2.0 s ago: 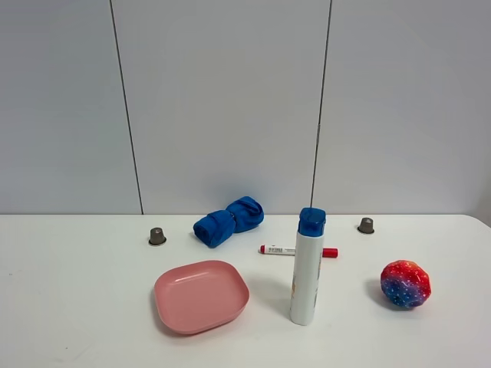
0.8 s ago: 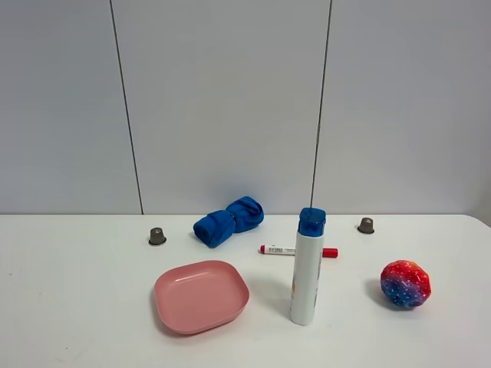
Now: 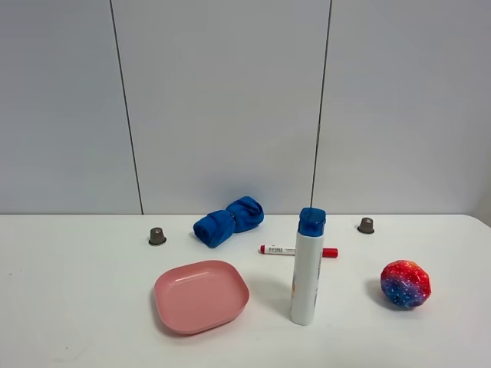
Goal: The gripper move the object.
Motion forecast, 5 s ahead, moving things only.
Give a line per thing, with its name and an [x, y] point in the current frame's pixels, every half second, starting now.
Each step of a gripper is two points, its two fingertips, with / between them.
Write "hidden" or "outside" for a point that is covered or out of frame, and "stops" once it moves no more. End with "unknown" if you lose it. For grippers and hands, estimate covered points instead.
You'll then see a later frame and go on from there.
black robot gripper: outside outside outside [193, 129]/[248, 149] [196, 150]/[247, 173] [203, 183]/[246, 210] [206, 198]/[244, 227] [207, 202]/[242, 233] [209, 204]/[240, 236] [212, 204]/[239, 234] [215, 210]/[234, 230]

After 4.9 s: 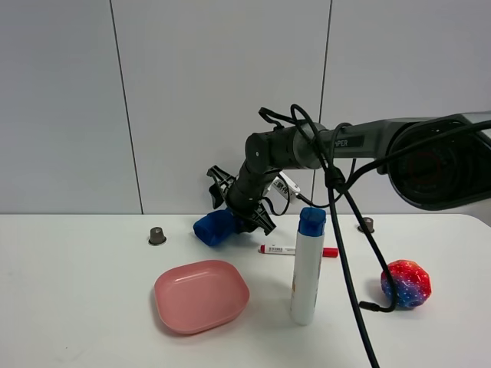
rolled blue cloth: [229, 222] [227, 221] [224, 202] [221, 130] [219, 55] [183, 38] [95, 107] [19, 216] [38, 266] [69, 287] [84, 303]
black robot gripper: [214, 209]/[236, 233] [219, 214]/[229, 221] [216, 196]/[227, 204] [212, 122]/[228, 129] [206, 44]/[229, 50] [163, 20]/[190, 24] [74, 95]/[110, 91] [7, 198]/[38, 204] [31, 254]/[54, 260] [64, 278]/[85, 283] [77, 295]/[97, 301]

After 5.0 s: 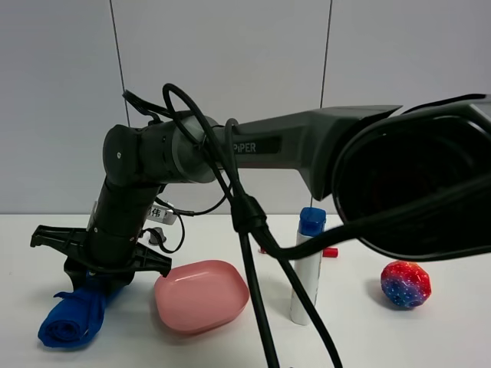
rolled blue cloth: [84, 303] [90, 304] stops
black robot gripper: [77, 295]/[97, 301] [60, 293]/[105, 304] [58, 231]/[123, 242] [80, 77]/[157, 81] outside outside outside outside outside outside outside

